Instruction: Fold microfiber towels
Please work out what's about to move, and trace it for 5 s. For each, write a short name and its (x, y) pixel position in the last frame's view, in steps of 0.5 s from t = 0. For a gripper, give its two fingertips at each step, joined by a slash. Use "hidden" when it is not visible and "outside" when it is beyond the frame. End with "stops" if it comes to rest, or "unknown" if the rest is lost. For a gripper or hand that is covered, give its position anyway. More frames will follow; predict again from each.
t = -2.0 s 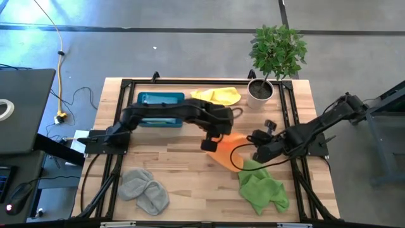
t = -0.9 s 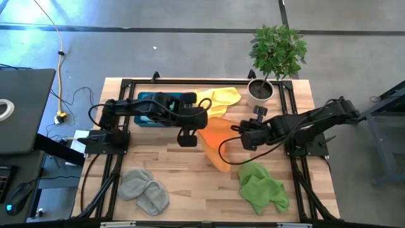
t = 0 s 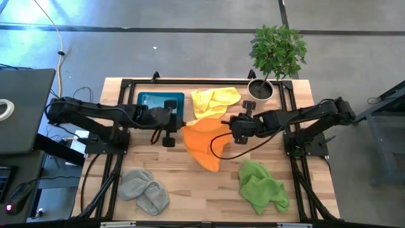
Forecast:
orange microfiber towel: (207, 141) (215, 120) (215, 113) (215, 106) (215, 95) (211, 103) (206, 136) (205, 153) (204, 154) (205, 152) (205, 151)
robot's left gripper: (187, 124)/(187, 124) (194, 99)/(194, 99) (192, 82)/(192, 82) (192, 101)/(192, 101) (189, 76)/(189, 76) (184, 113)/(184, 113) (181, 166)/(181, 166) (177, 184)/(177, 184) (180, 166)/(180, 166) (181, 151)/(181, 151) (181, 149)/(181, 149)
robot's right gripper: (234, 118)/(234, 118) (239, 92)/(239, 92) (245, 77)/(245, 77) (244, 79)/(244, 79) (250, 67)/(250, 67) (239, 90)/(239, 90) (236, 154)/(236, 154) (235, 179)/(235, 179) (230, 160)/(230, 160) (229, 146)/(229, 146) (226, 138)/(226, 138)

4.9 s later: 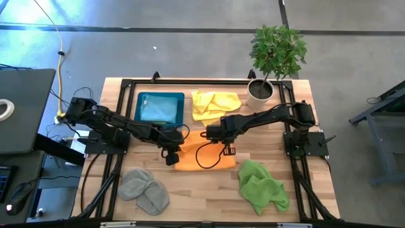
robot's left gripper: (180, 150)/(180, 150) (182, 147)/(182, 147) (182, 143)/(182, 143) (184, 137)/(184, 137) (180, 133)/(180, 133) (180, 133)/(180, 133) (180, 132)/(180, 132) (180, 131)/(180, 131) stops
robot's right gripper: (225, 138)/(225, 138) (226, 135)/(226, 134) (229, 131)/(229, 126) (231, 127)/(231, 122) (231, 136)/(231, 130) (230, 136)/(230, 131) (229, 134)/(229, 133) (231, 135)/(231, 132) (228, 135)/(228, 130) (228, 135)/(228, 133) (229, 132)/(229, 132)

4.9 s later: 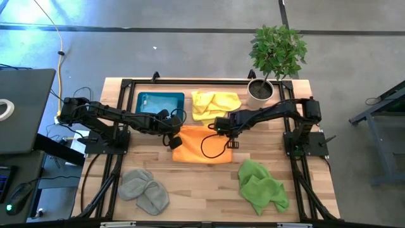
orange microfiber towel: (202, 144) (202, 144) (202, 143) (202, 143) (204, 144) (215, 146) (215, 146) (218, 145) stops
robot's left gripper: (178, 129)/(178, 129) (178, 127)/(178, 127) (176, 126)/(177, 128) (181, 137)/(183, 141) (181, 147)/(182, 151) (182, 146)/(183, 151) (184, 144)/(185, 148) (185, 141)/(186, 145) (185, 139)/(186, 143) stops
robot's right gripper: (229, 133)/(229, 133) (229, 129)/(229, 129) (227, 128)/(227, 124) (221, 141)/(221, 136) (225, 151)/(225, 146) (234, 145)/(235, 140) (235, 144)/(239, 141) (238, 147)/(243, 143) (241, 140)/(247, 136) (236, 142)/(242, 139) (239, 140)/(240, 140)

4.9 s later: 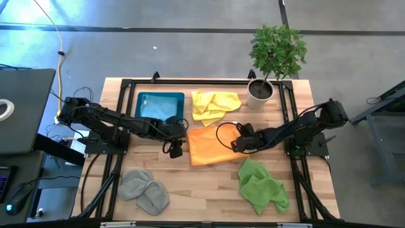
orange microfiber towel: (218, 144) (226, 142) (234, 140) (234, 141) (226, 144) (220, 146) (217, 145) (213, 145) stops
robot's left gripper: (185, 137)/(186, 141) (185, 137)/(186, 141) (185, 137)/(186, 141) (185, 137)/(186, 141) (184, 142)/(185, 146) (184, 142)/(185, 147) (184, 142)/(184, 147) (183, 142)/(183, 147) (183, 145)/(183, 149) (183, 145)/(183, 150) (187, 144)/(187, 149)
robot's right gripper: (238, 141)/(240, 139) (245, 141)/(245, 140) (254, 133)/(254, 133) (243, 133)/(243, 133) (225, 139)/(225, 139) (226, 137)/(226, 137) (215, 142)/(215, 142) (207, 146)/(211, 143) (211, 141)/(214, 135) (235, 134)/(237, 128) (223, 136)/(226, 131)

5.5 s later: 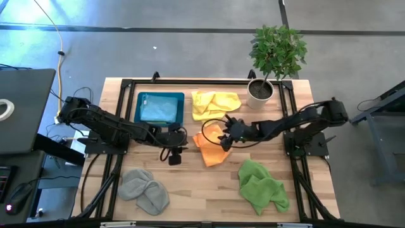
robot's left gripper: (188, 143)/(188, 148) (187, 144)/(188, 148) (187, 144)/(187, 148) (187, 144)/(187, 148) (188, 144)/(188, 148) (200, 148)/(199, 153) (205, 145)/(205, 151) (208, 145)/(208, 151) (209, 146)/(209, 152) (221, 158)/(221, 164) (217, 162)/(216, 168)
robot's right gripper: (218, 137)/(222, 132) (213, 135)/(218, 129) (215, 153)/(218, 148) (216, 159)/(218, 153) (222, 166)/(221, 156) (239, 163)/(239, 153) (244, 151)/(245, 142) (245, 150)/(247, 140) (245, 143)/(247, 134) stops

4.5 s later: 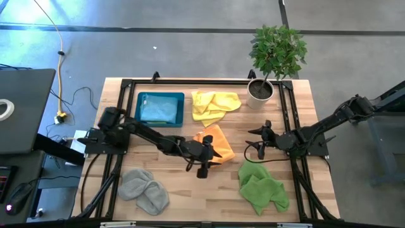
orange microfiber towel: (213, 146) (212, 145) (209, 143) (206, 141) (206, 141) (206, 141) (206, 141) (210, 145) (201, 135) (187, 122) (174, 108)
robot's left gripper: (221, 158)/(221, 164) (217, 162)/(216, 168) (207, 160)/(206, 165) (205, 158)/(205, 164) (208, 157)/(206, 165) (204, 151)/(203, 160) (204, 151)/(204, 154) (209, 159)/(209, 159) (217, 132)/(217, 132) (188, 97)/(188, 97) (158, 93)/(159, 93)

